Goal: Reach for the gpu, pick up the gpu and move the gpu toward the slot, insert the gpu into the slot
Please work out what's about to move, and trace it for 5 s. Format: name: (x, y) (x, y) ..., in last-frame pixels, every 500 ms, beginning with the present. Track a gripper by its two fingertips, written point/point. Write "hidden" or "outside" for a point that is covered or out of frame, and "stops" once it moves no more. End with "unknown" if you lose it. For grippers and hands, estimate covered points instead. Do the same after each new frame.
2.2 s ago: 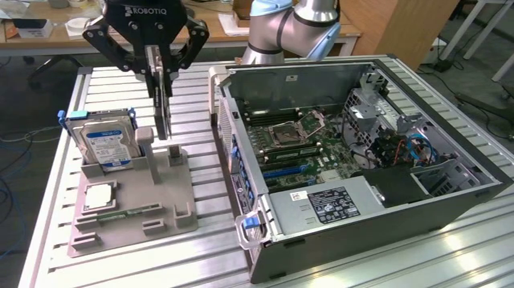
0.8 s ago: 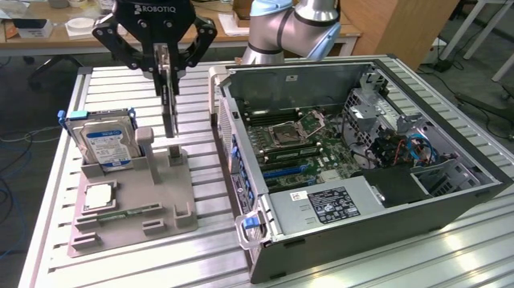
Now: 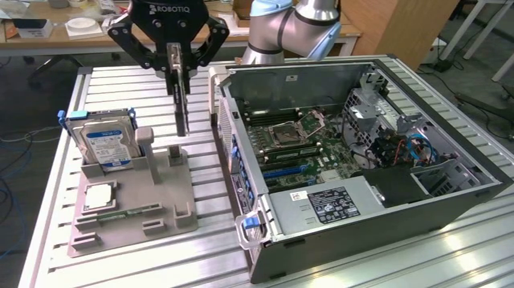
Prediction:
graphics card: (179, 91) (185, 90) (191, 90) (197, 90) (203, 89) (208, 89) (214, 88) (218, 88) (222, 88) (225, 88) (228, 88)
gripper: (185, 94)/(173, 95) (191, 94)/(179, 95) (195, 93)/(184, 94) (199, 93)/(188, 94) (204, 92)/(193, 93) (211, 92)/(199, 93) (216, 92)/(205, 92) (220, 91)/(209, 92) (224, 91)/(213, 92) (227, 91)/(217, 92) (230, 91)/(219, 91)

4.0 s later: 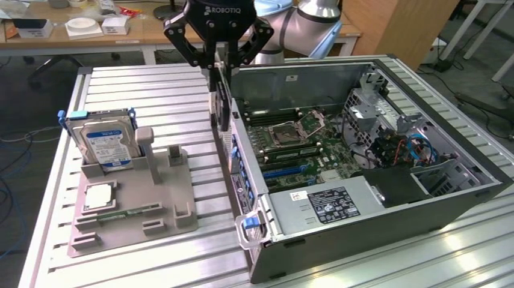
graphics card: (222, 88) (225, 88) (228, 88) (231, 87) (235, 87) (241, 87) (247, 86) (254, 86) (263, 86) (271, 86) (278, 86)
gripper: (224, 91)/(213, 92) (227, 91)/(217, 92) (230, 91)/(219, 91) (233, 91)/(222, 91) (235, 90)/(225, 91) (241, 90)/(230, 91) (246, 90)/(236, 90) (253, 89)/(243, 90) (261, 89)/(251, 89) (271, 88)/(261, 89) (277, 88)/(268, 89)

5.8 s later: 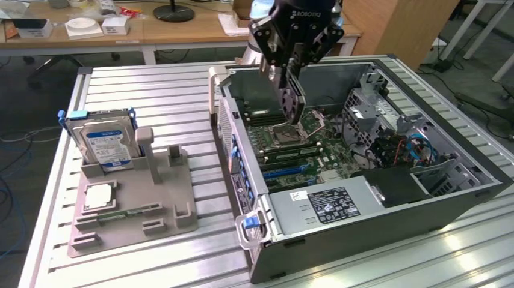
graphics card: (290, 85) (296, 84) (302, 84) (307, 84) (312, 83) (318, 83) (324, 83) (329, 83) (334, 82) (339, 82) (344, 82)
gripper: (289, 87)/(279, 88) (295, 87)/(285, 88) (300, 87)/(291, 87) (306, 86)/(297, 87) (312, 86)/(303, 87) (318, 85)/(310, 86) (325, 85)/(316, 86) (330, 85)/(322, 86) (335, 84)/(327, 85) (341, 84)/(333, 85) (346, 84)/(337, 85)

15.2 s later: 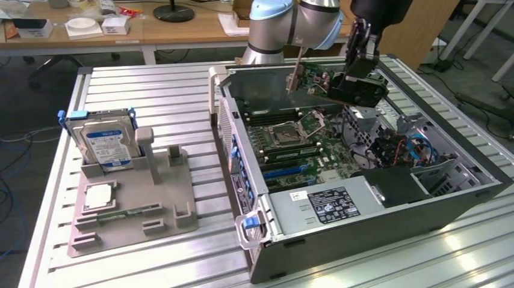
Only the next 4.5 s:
graphics card: (337, 84) (336, 86) (334, 88) (333, 91) (331, 94) (330, 97) (330, 99) (330, 102) (330, 105) (328, 108)
gripper: (344, 86)/(344, 91) (343, 87)/(344, 92) (341, 88)/(343, 94) (340, 89)/(342, 95) (338, 93)/(341, 99) (334, 98)/(337, 104) (334, 99)/(337, 105) (336, 102)/(339, 108) (335, 104)/(338, 110) (333, 107)/(337, 113)

